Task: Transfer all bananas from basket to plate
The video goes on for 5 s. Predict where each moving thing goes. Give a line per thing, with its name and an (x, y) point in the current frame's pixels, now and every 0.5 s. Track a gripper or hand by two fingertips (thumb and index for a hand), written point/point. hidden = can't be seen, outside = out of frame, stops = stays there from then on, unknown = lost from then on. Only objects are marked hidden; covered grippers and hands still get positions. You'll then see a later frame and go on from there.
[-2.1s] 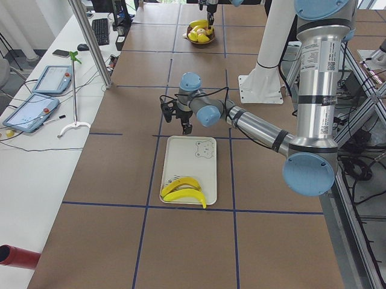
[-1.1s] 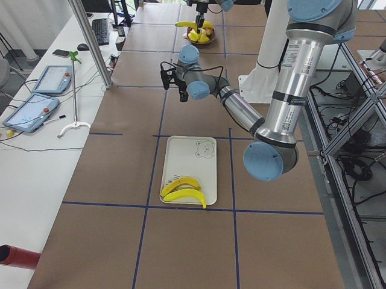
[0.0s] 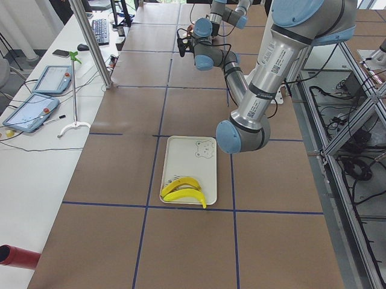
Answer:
yellow banana: hidden hidden hidden (203, 57) (203, 57) (203, 57) (201, 62) (198, 74) (196, 91) (193, 116) (190, 141)
robot's left gripper: (196, 64)/(192, 49) (196, 59)/(193, 44) (196, 61)/(193, 46) (198, 62)/(195, 48) (197, 57)/(196, 50) (197, 57)/(196, 51) (197, 58)/(196, 53) (192, 72)/(191, 67) (187, 95)/(184, 91) (185, 122)/(183, 118) (181, 145)/(179, 141)
robot's right gripper: (206, 58)/(204, 58) (210, 64)/(208, 64) (213, 65)/(211, 65) (213, 65)/(212, 65) (213, 65)/(212, 65) (213, 64)/(212, 64) (213, 58)/(210, 59) (207, 47)/(206, 49) (200, 43)/(200, 42) (196, 40)/(195, 36) (196, 33)/(193, 28)

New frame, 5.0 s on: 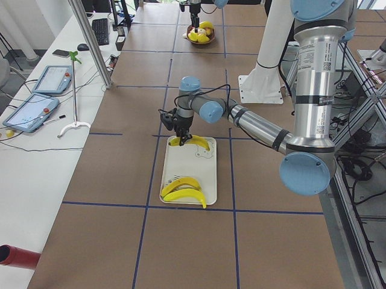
yellow banana: (190, 141) (187, 153) (183, 165) (182, 171) stops
hand on the left: outside outside outside outside outside outside (48, 2)/(47, 4) outside outside outside (27, 5)/(26, 8)
hand on the right: outside outside outside outside outside outside outside outside (63, 6)/(65, 9) (58, 6)/(61, 10) (53, 7)/(57, 11)
robot's left gripper: (181, 145)/(178, 141) (176, 163)/(172, 159) (175, 176)/(171, 172) (175, 168)/(164, 156) (176, 136)/(169, 120) (182, 119)/(178, 103) stops
robot's right gripper: (196, 33)/(193, 28) (197, 32)/(193, 26) (197, 31)/(194, 26) (197, 29)/(194, 24) (202, 23)/(198, 17) (207, 20)/(202, 15) (207, 23)/(203, 16) (207, 26)/(203, 20) (207, 29)/(204, 24) stops

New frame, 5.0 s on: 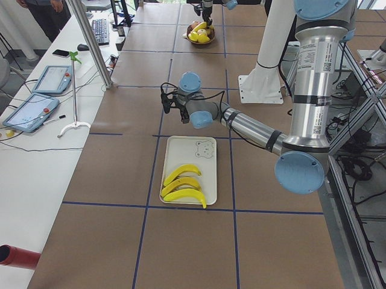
yellow banana: (201, 26) (197, 22) (194, 23) (190, 25) (189, 31) (193, 45) (196, 58) (197, 60) (198, 61) stops
hand on the left: (27, 5)/(26, 8) (24, 6)/(23, 9) (16, 9)/(16, 12) (9, 12)/(7, 14) (4, 14)/(3, 16) (6, 13)/(5, 15) (8, 12)/(7, 15) (10, 13)/(9, 16) (12, 15)/(12, 17) (15, 16)/(14, 19) (16, 17)/(16, 20)
hand on the right: (53, 7)/(57, 11) (52, 7)/(56, 11) (46, 7)/(51, 12) (40, 8)/(44, 13) (36, 9)/(41, 14) (37, 10)/(41, 14) (37, 10)/(42, 15) (37, 12)/(41, 16) (36, 13)/(40, 18) stops
robot's left gripper: (183, 121)/(179, 105) (184, 120)/(180, 104) (184, 110)/(181, 94) (185, 96)/(182, 80) (187, 84)/(183, 68) (189, 74)/(184, 58) (192, 69)/(187, 55) (194, 68)/(189, 54) (195, 69)/(190, 56) (195, 68)/(191, 58) (195, 67)/(192, 58)
robot's right gripper: (207, 29)/(205, 26) (202, 21)/(200, 18) (198, 21)/(197, 19) (195, 27)/(194, 26) (197, 35)/(196, 36) (203, 50)/(202, 52) (206, 61)/(205, 62) (208, 66)/(207, 67) stops

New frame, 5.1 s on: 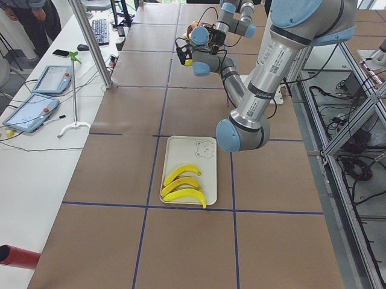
yellow banana: (200, 63) (197, 70) (195, 77) (193, 92) (193, 117) (190, 134) (183, 145) (177, 156) (177, 158) stops
robot's left gripper: (195, 67)/(193, 59) (194, 67)/(192, 62) (190, 79)/(187, 73) (184, 97)/(181, 93) (186, 125)/(183, 120) (181, 143)/(177, 138) (173, 157)/(169, 153) (170, 166)/(165, 162) (174, 166)/(164, 157) (180, 174)/(173, 159) (180, 194)/(180, 176)
robot's right gripper: (208, 66)/(207, 67) (210, 62)/(207, 64) (204, 53)/(203, 53) (196, 43)/(195, 41) (195, 33)/(192, 28) (197, 22)/(192, 18) (198, 21)/(193, 16) (198, 21)/(193, 16) (198, 21)/(193, 16) (199, 17)/(194, 12) (200, 10)/(195, 5)

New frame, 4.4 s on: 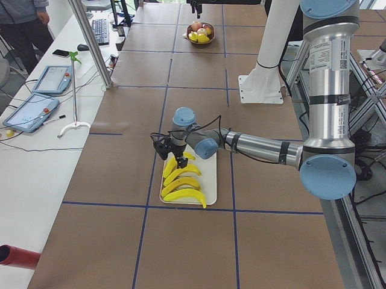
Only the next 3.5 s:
hand on the right: (42, 21)/(45, 25) (38, 21)/(41, 25) (34, 21)/(37, 25) (30, 22)/(32, 26) (30, 19)/(32, 22) (30, 15)/(32, 19) (31, 19)/(33, 23) (30, 27)/(33, 31)
robot's left gripper: (180, 172)/(172, 157) (180, 192)/(180, 174) (182, 206)/(187, 187) (189, 204)/(193, 183) (190, 206)/(193, 185) (193, 214)/(196, 192) stops
robot's right gripper: (199, 18)/(194, 13) (200, 11)/(195, 6) (201, 6)/(196, 1) (204, 4)/outside stops

